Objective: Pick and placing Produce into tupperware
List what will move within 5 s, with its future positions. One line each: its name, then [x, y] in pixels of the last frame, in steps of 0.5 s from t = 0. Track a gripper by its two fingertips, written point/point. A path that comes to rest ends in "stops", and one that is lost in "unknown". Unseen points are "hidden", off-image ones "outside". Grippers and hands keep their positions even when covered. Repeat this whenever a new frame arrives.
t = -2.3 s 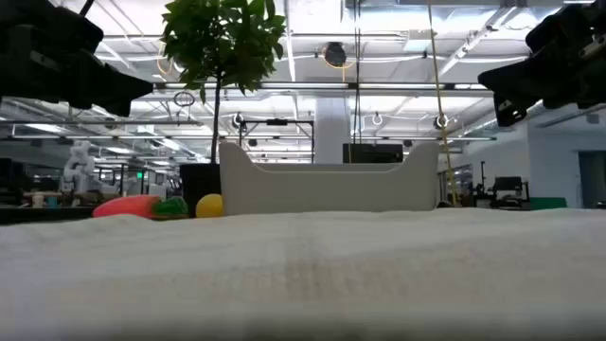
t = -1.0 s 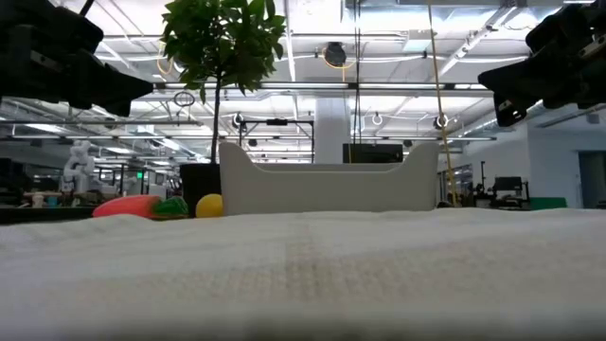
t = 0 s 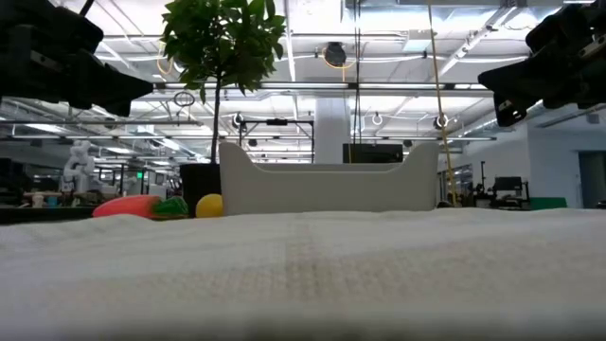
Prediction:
robot's left gripper: [152, 89]/[150, 87] [152, 89]/[150, 87] [152, 89]/[150, 87] [152, 89]/[150, 87] [153, 83]/[150, 82] [154, 70]/[152, 69] [154, 64]/[152, 62] [155, 66]/[153, 64] [158, 69]/[156, 68] stops
robot's right gripper: [481, 99]/[481, 99] [481, 99]/[481, 99] [481, 99]/[481, 99] [481, 99]/[481, 99] [481, 99]/[481, 99] [481, 99]/[481, 99] [480, 89]/[480, 89] [464, 89]/[464, 89] [438, 92]/[438, 92] [410, 110]/[410, 110] [405, 124]/[405, 124]

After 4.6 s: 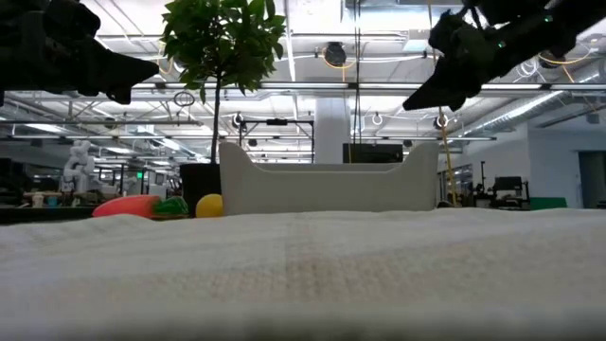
robot's right gripper: [406, 107]/[406, 107] [407, 132]/[407, 132] [401, 155]/[401, 156] [403, 169]/[399, 173] [405, 185]/[402, 188] [406, 199]/[403, 200] [406, 209]/[403, 208] [412, 221]/[409, 217] [410, 227]/[409, 223] [410, 227]/[409, 224] [407, 219]/[406, 218]

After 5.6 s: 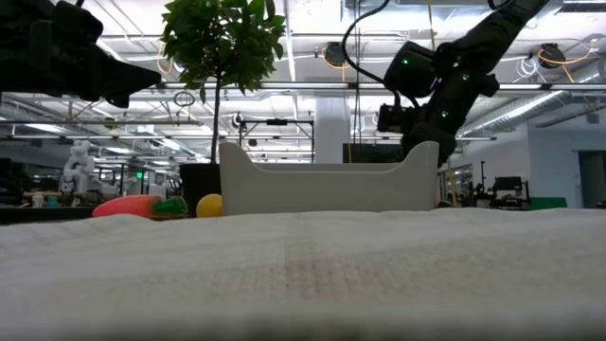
yellow toy banana bunch: hidden [386, 170] [380, 152] [389, 96] [399, 91] [375, 75] [339, 84] [317, 119] [307, 133] [304, 144] [304, 155]
robot's right gripper: [394, 196]/[393, 196] [383, 176]/[382, 177] [379, 155]/[377, 158] [386, 96]/[382, 104] [401, 91]/[395, 101] [372, 67]/[366, 79] [329, 81]/[323, 93] [307, 123]/[306, 135] [300, 141]/[301, 146] [299, 149]/[298, 152] [294, 159]/[293, 159]

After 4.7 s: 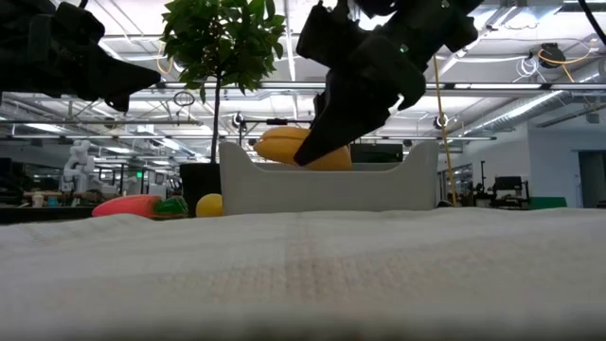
yellow toy banana bunch: [303, 151] [305, 158] [307, 166] [309, 175] [312, 188] hidden hidden hidden hidden hidden hidden
gray plastic container: [329, 185] [329, 185] [329, 185] [329, 185] [330, 183] [338, 175] [348, 177] stops
robot's right gripper: [299, 159]/[297, 160] [290, 163]/[289, 164] [300, 174]/[298, 174] [307, 182]/[305, 182] [306, 199]/[306, 198] [304, 206]/[303, 204] [301, 204]/[300, 201] [301, 193]/[299, 191] [312, 139]/[311, 138] [299, 137]/[297, 136] [314, 99]/[313, 98]

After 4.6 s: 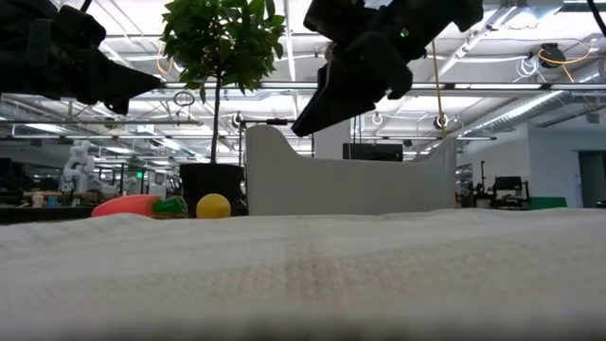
robot's right gripper: [300, 132]/[299, 130] [324, 91]/[323, 91] [312, 103]/[312, 103] [287, 105]/[287, 105] [278, 119]/[278, 119] [276, 135]/[276, 135] [260, 154]/[260, 154] [257, 141]/[257, 141] [254, 140]/[254, 140] [256, 119]/[256, 119] [282, 90]/[282, 90]

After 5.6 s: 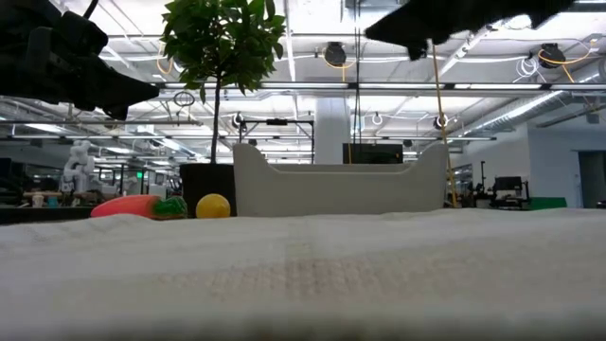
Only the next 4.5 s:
robot's left gripper: [158, 93]/[156, 92] [159, 99]/[158, 98] [160, 102]/[159, 101] [154, 120]/[153, 119] [154, 117]/[152, 116] [149, 96]/[146, 95] [153, 110]/[150, 108] [148, 122]/[145, 120] [159, 112]/[156, 111] [157, 129]/[153, 128]
robot's right gripper: [367, 33]/[367, 33] [433, 44]/[433, 44] [436, 86]/[436, 86] [440, 90]/[440, 90] [445, 85]/[445, 85] stops

